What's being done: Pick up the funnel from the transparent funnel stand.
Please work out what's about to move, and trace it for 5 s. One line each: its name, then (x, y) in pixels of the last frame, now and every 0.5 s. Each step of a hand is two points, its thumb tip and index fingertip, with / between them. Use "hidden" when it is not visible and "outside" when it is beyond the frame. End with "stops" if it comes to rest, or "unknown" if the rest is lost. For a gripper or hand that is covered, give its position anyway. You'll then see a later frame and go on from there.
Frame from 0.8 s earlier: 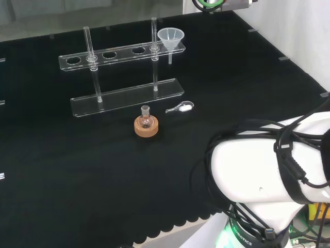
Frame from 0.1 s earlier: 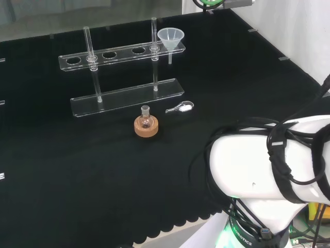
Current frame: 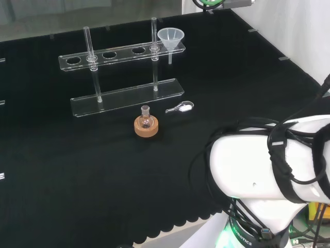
robot hand: outside outside outside (169, 4)/(182, 2) (162, 13)/(178, 6) (159, 24)/(176, 12) (157, 37)/(174, 20) (160, 46)/(173, 26) (161, 47)/(172, 28) (161, 43)/(172, 26) (164, 44)/(172, 28)

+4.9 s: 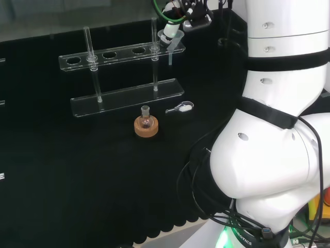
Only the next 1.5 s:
robot's hand: (168, 32) (169, 35) (172, 39) (172, 30)

